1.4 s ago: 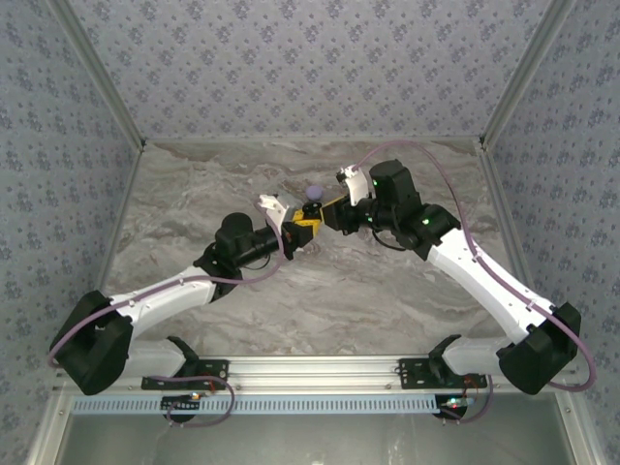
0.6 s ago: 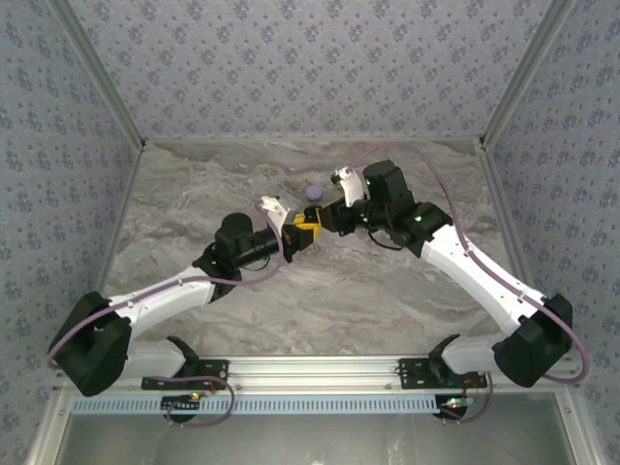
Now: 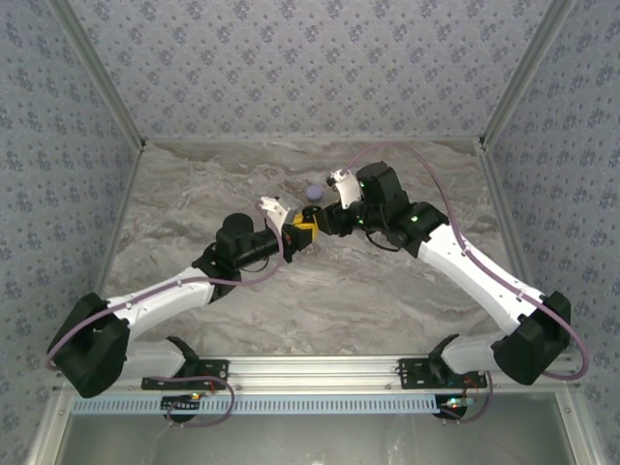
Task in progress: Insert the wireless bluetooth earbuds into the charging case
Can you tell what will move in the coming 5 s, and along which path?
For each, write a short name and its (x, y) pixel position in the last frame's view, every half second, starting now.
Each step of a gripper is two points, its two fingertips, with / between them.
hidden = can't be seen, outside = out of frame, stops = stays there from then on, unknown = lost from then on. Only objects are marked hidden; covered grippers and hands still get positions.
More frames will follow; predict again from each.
black charging case: (310, 214) (295, 218) (280, 221) (270, 224) (270, 225) (269, 226) (269, 226) (268, 225) (271, 227) stops
robot's left gripper: (312, 221)/(316, 225) (294, 219)/(298, 222) (274, 226)/(280, 229) (269, 230)/(275, 233) (268, 230)/(274, 233) (268, 231)/(273, 234) (268, 231)/(273, 234) (266, 230)/(272, 233) (268, 232)/(274, 235) (273, 234)/(278, 237) (274, 234)/(279, 237)
robot's right gripper: (316, 217)/(324, 212) (335, 215)/(347, 212) (315, 246)/(325, 243) (285, 250)/(296, 248) (281, 255)/(291, 252) (281, 257)/(292, 254) (283, 257)/(293, 253) (290, 254)/(296, 252) (329, 252)/(336, 251) (331, 250)/(342, 247) (332, 231)/(334, 230)

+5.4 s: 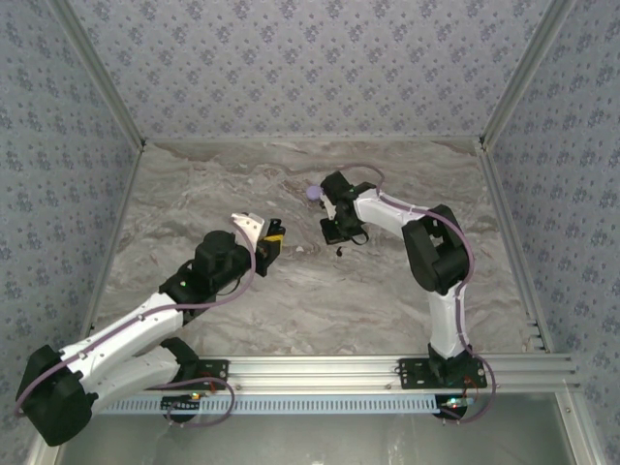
robot's right gripper: (332, 240)/(334, 240) (336, 244)/(338, 243) (342, 246)/(344, 246) (347, 253)/(349, 253) (345, 254)/(348, 253) (337, 253)/(349, 251) (332, 254)/(344, 252) stops

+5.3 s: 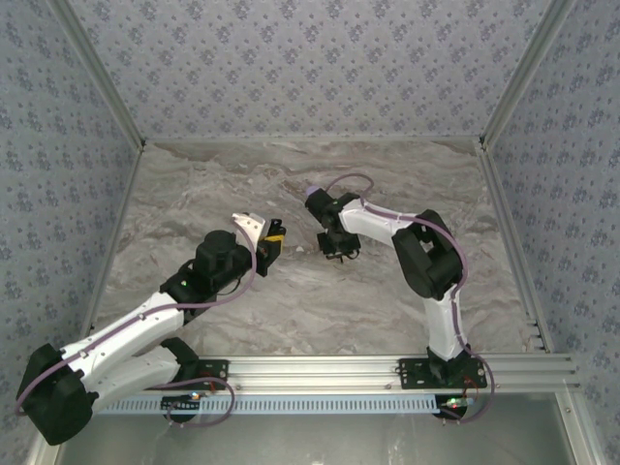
black charging case: (276, 229) (286, 232) (296, 235) (304, 232) (311, 228) (318, 224) (323, 220) (323, 217) stops
black earbud: (341, 258) (345, 252) (349, 247) hidden hidden hidden hidden hidden hidden hidden hidden
robot's left gripper: (275, 234)/(280, 237) (284, 238)/(289, 241) (295, 241)/(301, 243) (307, 241)/(311, 244) (312, 238)/(316, 241) (322, 227)/(326, 230) (325, 226)/(328, 228) (326, 223)/(330, 226) stops
robot's right gripper: (336, 255)/(342, 253) (344, 251)/(351, 250) (346, 242)/(353, 242) (341, 223)/(347, 223) (334, 210)/(340, 210) (326, 204)/(332, 203) stops

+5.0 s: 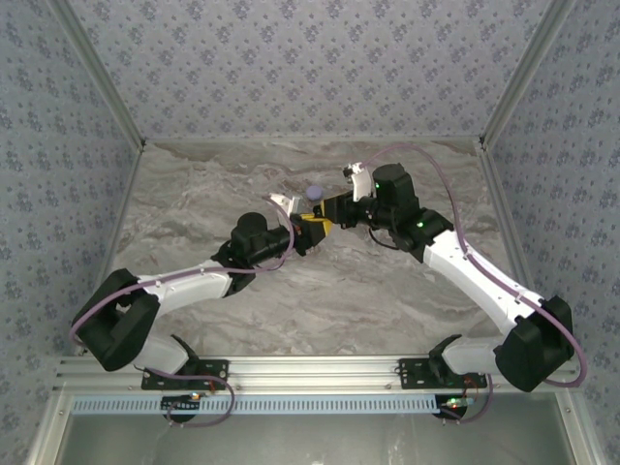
black charging case: (321, 213) (320, 212) (320, 211) (320, 214) (321, 218) (321, 219) (321, 218) (323, 218) (325, 219) (329, 222) (331, 226)
black earbud: hidden hidden hidden hidden hidden hidden (324, 220) (325, 220) (327, 221) (331, 224) (333, 228)
robot's left gripper: (326, 219)/(329, 222) (325, 219)/(328, 220) (325, 218)/(328, 220) (327, 223)/(330, 226) (326, 225)/(329, 228) (324, 226)/(328, 228) (323, 225)/(327, 228) (325, 225)/(328, 228) (325, 226)/(329, 229) (329, 228)/(332, 232) (332, 232)/(335, 237)
robot's right gripper: (322, 204)/(327, 202) (321, 205)/(327, 203) (320, 207)/(328, 204) (321, 210)/(333, 205) (326, 215)/(338, 210) (328, 216)/(340, 212) (331, 215)/(344, 210) (334, 215)/(347, 210) (339, 211)/(352, 208) (349, 209)/(352, 208) (338, 215)/(340, 215)

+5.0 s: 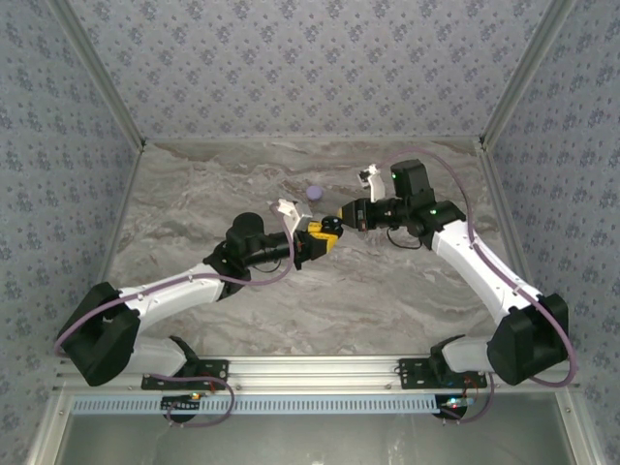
black charging case: (331, 226) (331, 225) (330, 227) (314, 219) (296, 210) (294, 218) (303, 216) (309, 218) stops
robot's left gripper: (332, 232)/(335, 237) (332, 231)/(335, 236) (331, 230)/(334, 234) (319, 224)/(324, 228) (295, 217)/(301, 217) (291, 226)/(298, 225) (305, 223)/(311, 221) (306, 224)/(316, 220) (298, 223)/(313, 218) (269, 224)/(288, 223) (214, 224)/(240, 222)
robot's right gripper: (338, 215)/(340, 215) (336, 214)/(338, 214) (336, 214)/(338, 213) (357, 212)/(361, 211) (364, 215)/(368, 215) (365, 215)/(369, 215) (366, 218)/(371, 218) (367, 219)/(371, 219) (369, 220)/(376, 220) (383, 223)/(393, 222) (401, 219)/(419, 218)

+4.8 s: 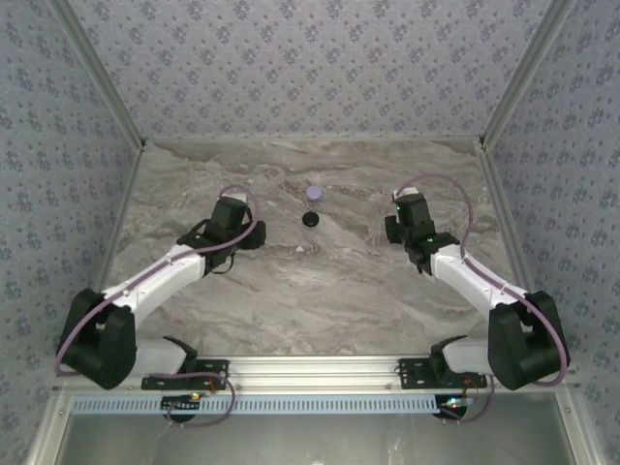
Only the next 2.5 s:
robot's left gripper: (233, 229)/(258, 228) (179, 231)/(210, 228) (163, 238)/(198, 233) (177, 224)/(211, 222) stops
robot's right gripper: (393, 221)/(408, 219) (417, 216)/(441, 218) (431, 221)/(456, 227) (423, 223)/(450, 226) (415, 222)/(448, 224) (412, 223)/(445, 224)

